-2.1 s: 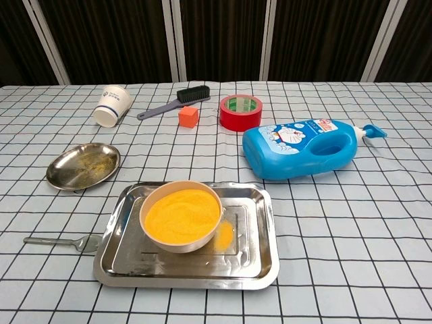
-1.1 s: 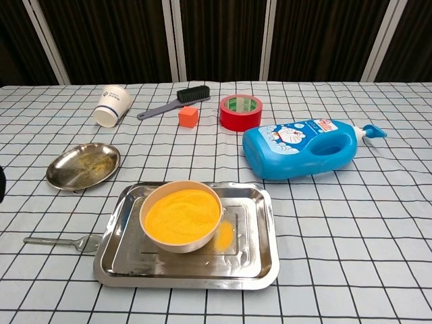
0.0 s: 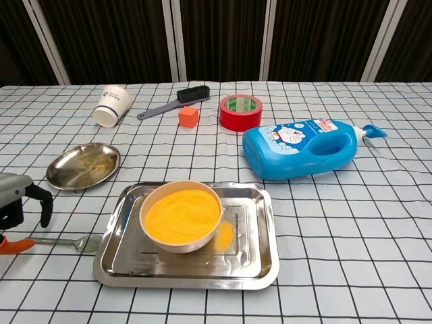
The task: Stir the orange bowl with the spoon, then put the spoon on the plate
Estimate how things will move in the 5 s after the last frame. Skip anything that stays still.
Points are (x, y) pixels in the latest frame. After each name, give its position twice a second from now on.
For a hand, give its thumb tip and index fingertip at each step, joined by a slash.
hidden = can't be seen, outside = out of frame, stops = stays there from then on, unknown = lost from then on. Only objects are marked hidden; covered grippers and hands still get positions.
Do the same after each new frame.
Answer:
clear plastic spoon: (69, 243) (69, 243) (69, 243) (66, 227) (58, 190) (101, 188) (144, 198) (156, 201) stops
robot hand: (34, 242)/(44, 226) (40, 246)/(48, 233) (43, 244)/(49, 235) (38, 224)/(44, 217) (28, 183)/(35, 176) (73, 178)/(78, 171) (116, 190)/(122, 180) (114, 193)/(125, 171) (113, 190)/(124, 171) (123, 192)/(130, 181) (127, 195)/(133, 186)

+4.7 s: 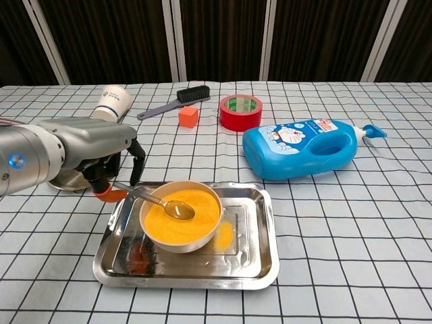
clear plastic spoon: (157, 201) (157, 201) (157, 201) (158, 202) (158, 202) (155, 201) (152, 196) (155, 185) (160, 174) (167, 166) (176, 164)
robot hand: (126, 194)/(132, 185) (127, 196)/(134, 187) (130, 198)/(135, 189) (133, 199)/(136, 191) (133, 198)/(136, 192) (130, 197)/(133, 190) (128, 189)/(132, 183) (131, 176)/(135, 170) (140, 159)/(145, 154) (152, 143)/(158, 140) (165, 141)/(171, 137)

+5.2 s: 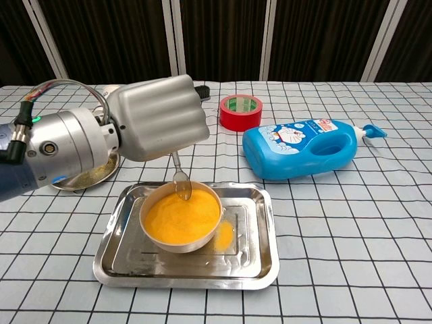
clear plastic spoon: (177, 165) (179, 184) (184, 186) (175, 171) (177, 176) (180, 183) (175, 184) (177, 188) (170, 178) (170, 193) (161, 194)
robot hand: (167, 142)/(173, 138) (170, 161)/(176, 157) (173, 162)/(180, 158) (166, 147)/(172, 143) (169, 154)/(176, 150) (170, 161)/(177, 157) (163, 163)/(171, 159) (162, 166)/(170, 161) (156, 153)/(163, 148) (155, 164)/(163, 160) (150, 165)/(157, 161)

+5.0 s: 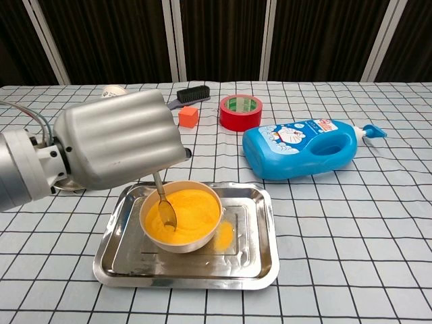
clear plastic spoon: (161, 194) (161, 182) (163, 180) (164, 191) (159, 195) (162, 190) (172, 180) (176, 169) (184, 180) (182, 190) (179, 187)
robot hand: (150, 165)/(157, 161) (149, 156)/(157, 152) (150, 154)/(157, 150) (151, 163)/(159, 159) (149, 169)/(156, 165) (153, 166)/(161, 162) (160, 159)/(167, 155) (163, 148)/(170, 144) (172, 159)/(179, 155) (173, 170)/(180, 166) (167, 164)/(175, 160)

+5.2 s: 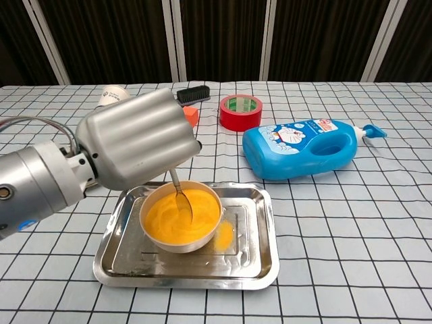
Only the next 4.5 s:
clear plastic spoon: (178, 186) (173, 179) (167, 175) (153, 160) (137, 142) (79, 132) (68, 153) (64, 166) (61, 173) (60, 173)
robot hand: (165, 162)/(173, 158) (162, 154)/(169, 150) (158, 155)/(165, 151) (141, 141)/(148, 137) (120, 122)/(126, 117) (56, 119)/(60, 114) (44, 143)/(47, 138) (41, 153)/(48, 140) (37, 152)/(51, 126) outside

